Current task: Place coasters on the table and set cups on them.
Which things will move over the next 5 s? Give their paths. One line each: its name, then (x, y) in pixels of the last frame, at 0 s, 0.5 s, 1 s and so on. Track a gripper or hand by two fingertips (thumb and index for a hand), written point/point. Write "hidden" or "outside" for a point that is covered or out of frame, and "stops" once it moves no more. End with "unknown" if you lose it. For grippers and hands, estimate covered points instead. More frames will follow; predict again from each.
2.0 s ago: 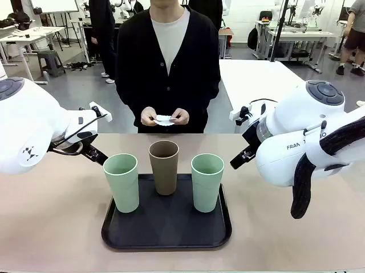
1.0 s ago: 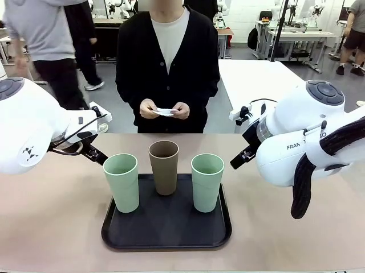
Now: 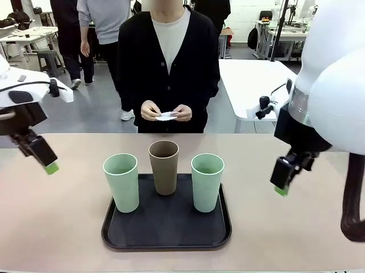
white scalloped coaster: (168, 114) (168, 115) (168, 116) (168, 117) (175, 117) (176, 115) (177, 120) (177, 129) (172, 151) stops
white scalloped coaster: (166, 117) (166, 117) (166, 118) (166, 118) (173, 118) (173, 115) (168, 115) (164, 114) (161, 112) stops
white scalloped coaster: (165, 117) (166, 118) (165, 119) (165, 119) (172, 118) (173, 115) (168, 115) (164, 114) (161, 112) stops
hand on the left: (160, 113)/(161, 116) (160, 114)/(161, 117) (157, 117)/(160, 120) (159, 117)/(159, 120) (163, 116)/(165, 120) (164, 114)/(167, 118) (160, 115)/(163, 118) (155, 115)/(159, 118) (152, 112)/(156, 116) stops
hand on the right: (174, 111)/(172, 115) (171, 113)/(170, 117) (174, 115)/(173, 119) (175, 116)/(174, 121) (182, 116)/(182, 120) (184, 115)/(183, 118) (183, 120)/(182, 123) (182, 128)/(181, 132) (176, 143)/(178, 150) (170, 136)/(175, 140) (167, 122)/(167, 126)
robot's left gripper: (55, 170)/(35, 153) (57, 168)/(37, 156) (40, 122)/(38, 135) (27, 116)/(30, 140) (24, 126)/(22, 150) (20, 130)/(15, 155) (20, 130)/(16, 155) (20, 130)/(16, 155) (20, 130)/(16, 155) (20, 130)/(16, 155) (19, 137)/(20, 156)
robot's right gripper: (302, 167)/(278, 188) (303, 169)/(278, 186) (340, 139)/(329, 126) outside outside outside stops

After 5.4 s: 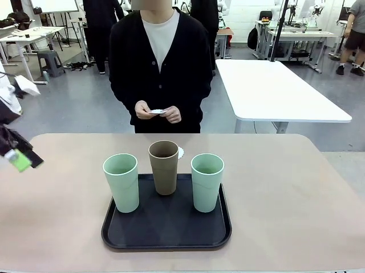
white scalloped coaster: (158, 111) (160, 113) (167, 111) (169, 110) (169, 110) (168, 111) (166, 112) (167, 112) stops
white scalloped coaster: (158, 111) (160, 113) (167, 111) (169, 110) (169, 110) (168, 111) (166, 112) (167, 112) stops
hand on the left: (149, 111)/(155, 114) (149, 113)/(157, 115) (158, 111)/(165, 114) (160, 110)/(166, 113) (160, 110)/(166, 113) (159, 111)/(164, 115) (157, 112)/(161, 116) (159, 112)/(162, 116) (160, 112)/(163, 116) stops
hand on the right: (165, 110)/(160, 115) (167, 111)/(162, 115) (175, 111)/(171, 115) (177, 110)/(172, 115) stops
robot's left gripper: (28, 168)/(41, 166) (48, 186)/(65, 168) (64, 181)/(76, 160) (66, 180)/(78, 159) (72, 178)/(82, 159) (87, 173)/(96, 153) (82, 181)/(93, 158) (82, 182)/(94, 159) (84, 184)/(95, 161) (86, 191)/(97, 169) (95, 199)/(105, 177)

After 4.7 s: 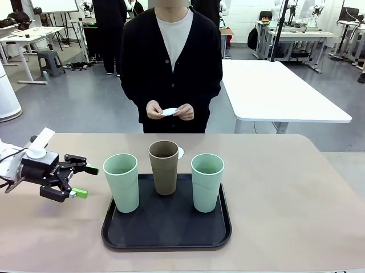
light green cup: (122, 182) (122, 182) (122, 182) (122, 182) (123, 182) (125, 181) (127, 181) (125, 181) (118, 155) (115, 137) (116, 131)
robot's left gripper: (87, 195)/(98, 173) (100, 198)/(110, 177) (105, 195)/(115, 174) (112, 197)/(122, 176) (119, 199)/(130, 178) (124, 194)/(135, 173) (127, 193)/(136, 175) (126, 195)/(136, 176) (118, 167)/(128, 148) (116, 149)/(125, 130) (116, 148)/(125, 129)

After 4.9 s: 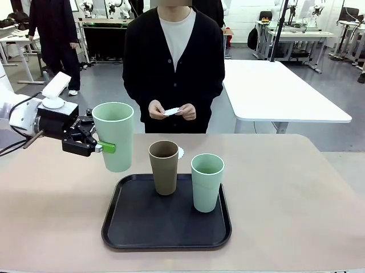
light green cup: (115, 136) (122, 110) (136, 102) (142, 111) (154, 124) (161, 130) (163, 131) (167, 134) (170, 134) stops
robot's left gripper: (116, 149)/(125, 130) (124, 119)/(131, 107) (139, 109)/(142, 99) (145, 118)/(149, 106) (158, 136)/(161, 123) (163, 138)/(167, 126) (163, 139)/(167, 127) (168, 143)/(171, 131) (173, 140)/(174, 129) (173, 141)/(175, 129) (174, 144)/(176, 132)

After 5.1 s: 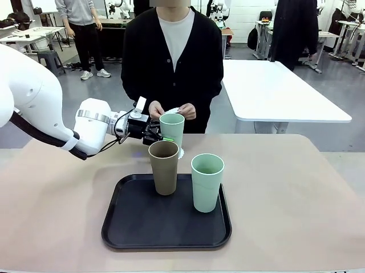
robot's left gripper: (174, 144)/(176, 132) (174, 143)/(176, 131) (174, 143)/(176, 131) (173, 145)/(176, 131) (171, 147)/(175, 133) (168, 148)/(172, 135) (164, 148)/(168, 134) (150, 145)/(154, 131) (127, 137)/(131, 125) (128, 132)/(127, 118) (127, 132)/(125, 119)

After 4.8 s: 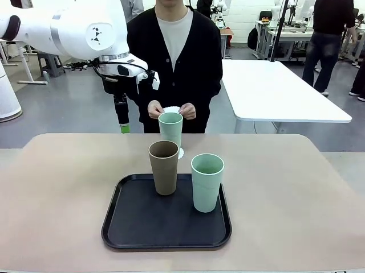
white scalloped coaster: (172, 110) (172, 110) (171, 111) (171, 111) (172, 111) (172, 112) (172, 112) (172, 112) (173, 113) (204, 120) (244, 142)
hand on the right: (180, 110)/(179, 114) (180, 110)/(179, 114) (179, 111)/(179, 114) (179, 111)/(179, 115) (180, 111)/(179, 115) (180, 111)/(180, 115) (180, 111)/(180, 115) (180, 111)/(180, 115) (181, 111)/(181, 115) (213, 118)/(211, 122) (248, 138)/(249, 139)
robot's left gripper: (126, 133)/(125, 120) (127, 132)/(125, 118) (127, 132)/(125, 118) (117, 125)/(102, 118) (63, 140)/(43, 137) (45, 116)/(37, 126) outside/(5, 133) outside stops

